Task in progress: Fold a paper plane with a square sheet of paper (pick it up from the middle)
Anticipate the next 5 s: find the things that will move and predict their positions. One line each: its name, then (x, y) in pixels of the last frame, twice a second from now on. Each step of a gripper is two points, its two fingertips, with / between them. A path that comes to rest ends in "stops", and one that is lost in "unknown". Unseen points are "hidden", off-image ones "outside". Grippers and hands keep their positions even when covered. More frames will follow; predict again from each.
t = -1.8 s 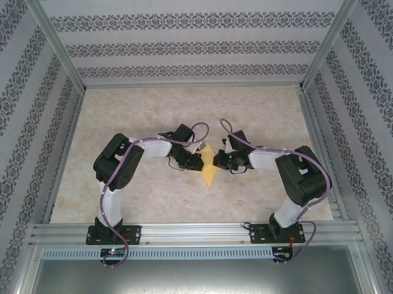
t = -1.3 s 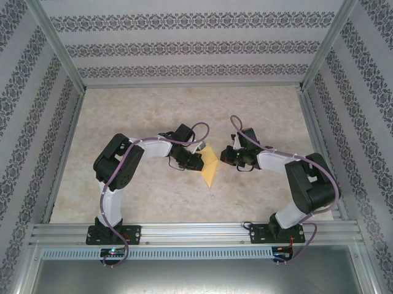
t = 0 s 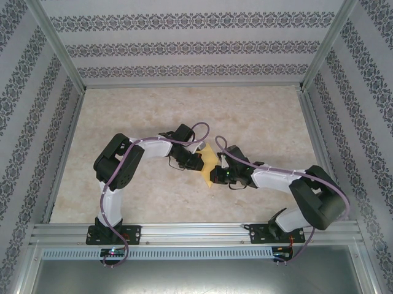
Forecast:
robot's right gripper: (211, 178)/(211, 178) (208, 183)/(208, 183) (204, 181)/(204, 181) (203, 183)/(203, 183) (208, 192)/(208, 192) (219, 169)/(222, 170) (215, 163)/(219, 165) (216, 165)/(219, 167) (213, 163)/(216, 165) (215, 168)/(215, 168) (213, 167)/(213, 167)

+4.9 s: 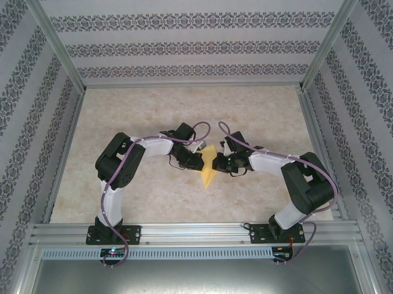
robot's right gripper: (213, 167)/(214, 168) (211, 165)/(213, 165) (209, 166)/(209, 166) (205, 165)/(205, 165) (205, 166)/(205, 166) (207, 167)/(207, 167) stops

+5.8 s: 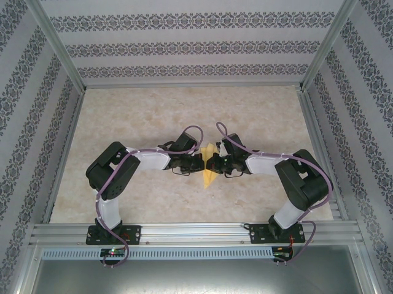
robot's left gripper: (203, 169)/(203, 168) (203, 169)/(203, 169) (203, 169)/(203, 169) (203, 169)/(204, 169) (204, 169)/(204, 169) (202, 167)/(203, 167) (196, 160)/(201, 159) (202, 161)/(207, 160) (204, 162)/(206, 162) stops

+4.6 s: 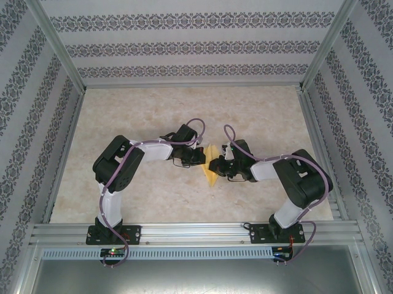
robot's left gripper: (204, 163)/(204, 163) (204, 163)/(204, 163) (204, 163)/(204, 163) (203, 163)/(204, 163) (203, 163)/(203, 163) (201, 163)/(202, 163) (199, 165)/(199, 165) (198, 164)/(199, 164) (196, 158)/(200, 159) (192, 148)/(199, 148) (200, 156)/(201, 156)
robot's right gripper: (208, 168)/(209, 168) (207, 173)/(208, 174) (208, 180)/(209, 180) (209, 182)/(210, 183) (209, 183)/(210, 183) (209, 183)/(210, 183) (209, 183)/(209, 184) (208, 183)/(209, 183) stops

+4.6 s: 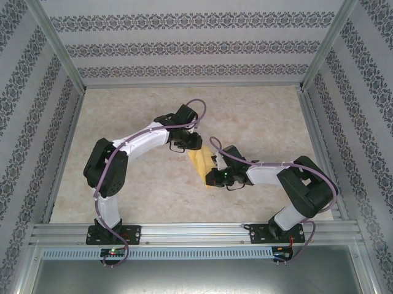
robot's left gripper: (193, 146)/(199, 147) (200, 159)/(201, 159) (206, 162)/(206, 162) (205, 165)/(206, 165) (205, 166)/(205, 166) (206, 165)/(206, 165) (206, 165)/(206, 165) (205, 165)/(206, 165) (205, 163)/(206, 163) (204, 158)/(205, 157) (205, 154)/(206, 154)

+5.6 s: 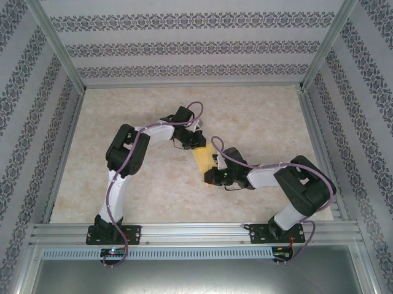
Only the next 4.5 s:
robot's left gripper: (204, 147)/(205, 146) (199, 137)/(200, 137) (206, 143)/(209, 143) (210, 156)/(212, 156) (212, 155)/(214, 155) (212, 150)/(214, 149) (208, 141)/(210, 141) (206, 134)/(209, 134) (206, 156)/(209, 156) (206, 163)/(208, 163)

